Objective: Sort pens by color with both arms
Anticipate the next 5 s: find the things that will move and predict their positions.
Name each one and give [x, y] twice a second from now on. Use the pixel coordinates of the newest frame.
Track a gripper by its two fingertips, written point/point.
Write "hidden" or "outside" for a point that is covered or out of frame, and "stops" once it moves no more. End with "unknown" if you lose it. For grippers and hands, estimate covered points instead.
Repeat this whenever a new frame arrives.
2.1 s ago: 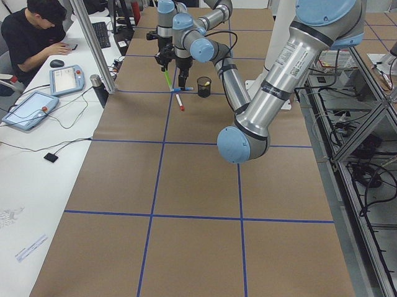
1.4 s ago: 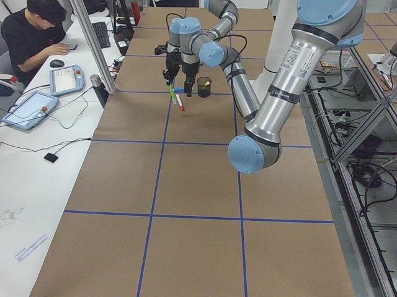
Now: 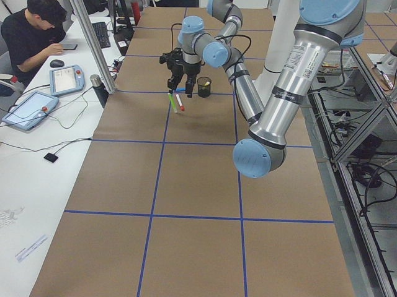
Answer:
robot's left gripper: [190, 97]/[194, 84] [190, 97]/[193, 84] [189, 98]/[192, 85] [188, 95]/[192, 82] [192, 88]/[196, 77] [194, 88]/[199, 77] [200, 87]/[205, 77] [204, 85]/[209, 77] [203, 85]/[208, 78] [204, 86]/[209, 79] [206, 86]/[209, 81]
robot's right gripper: [170, 93]/[174, 90] [171, 94]/[177, 88] [170, 76]/[177, 72] [174, 54]/[176, 48] [179, 42]/[180, 36] [181, 38]/[182, 32] stops

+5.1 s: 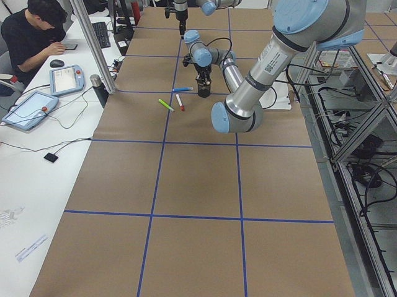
yellow marker pen: [204, 87] [204, 87] [204, 87] [204, 86] [205, 84] [195, 83] [185, 82] [175, 83] [168, 92] [161, 101] [155, 110]
robot's left gripper: [206, 86]/[209, 81] [207, 85]/[210, 82] [208, 85]/[210, 82] [209, 84]/[210, 82] [211, 80]/[212, 78] [212, 70]/[213, 68] [202, 68]/[203, 66] [178, 81]/[179, 78] [160, 97]/[161, 94] [156, 107]/[157, 104] [161, 108]/[161, 105]

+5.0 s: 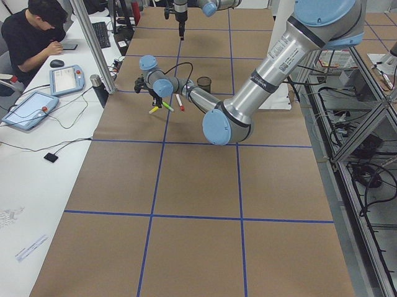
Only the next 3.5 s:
yellow marker pen: [154, 110] [157, 114] [158, 117] stops
robot's left gripper: [161, 108]/[161, 105] [162, 109]/[163, 105] [158, 113]/[162, 100] [142, 122]/[148, 109] [126, 143]/[136, 128] [122, 175]/[134, 157] [126, 198]/[138, 178] [133, 213]/[145, 191]
robot's right gripper: [183, 41]/[184, 33] [183, 41]/[184, 33] [182, 39]/[182, 31] [176, 30]/[175, 23] [170, 17]/[168, 12] [174, 9]/[172, 4] [182, 3]/outside outside

